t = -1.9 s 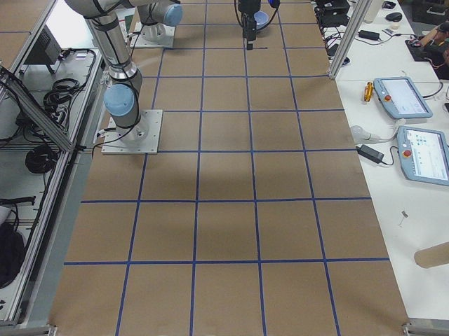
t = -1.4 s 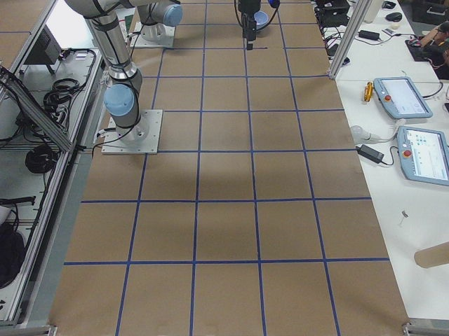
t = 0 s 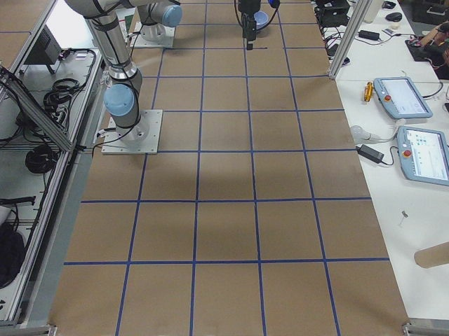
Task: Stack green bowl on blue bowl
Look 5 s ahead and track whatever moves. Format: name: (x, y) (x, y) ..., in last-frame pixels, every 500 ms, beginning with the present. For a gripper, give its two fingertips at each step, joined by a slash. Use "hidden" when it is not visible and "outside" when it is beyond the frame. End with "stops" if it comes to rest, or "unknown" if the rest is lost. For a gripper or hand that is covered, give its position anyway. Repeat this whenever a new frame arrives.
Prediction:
green bowl: hidden hidden hidden hidden hidden hidden hidden (262, 5) (261, 9) (260, 14) (260, 17)
robot's left gripper: outside outside outside outside outside outside outside (243, 4)/(243, 4) (243, 9)/(242, 10) (246, 10)/(238, 11) (251, 4)/(237, 6)

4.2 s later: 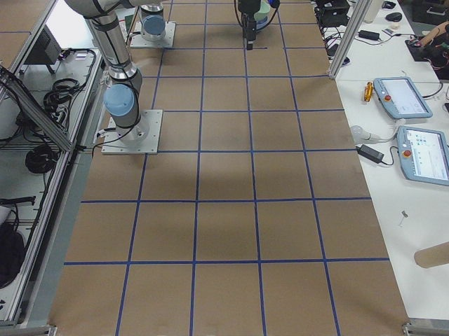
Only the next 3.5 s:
robot's left gripper: (243, 10)/(242, 10) (248, 9)/(236, 10) (252, 1)/(238, 4) outside outside outside outside outside

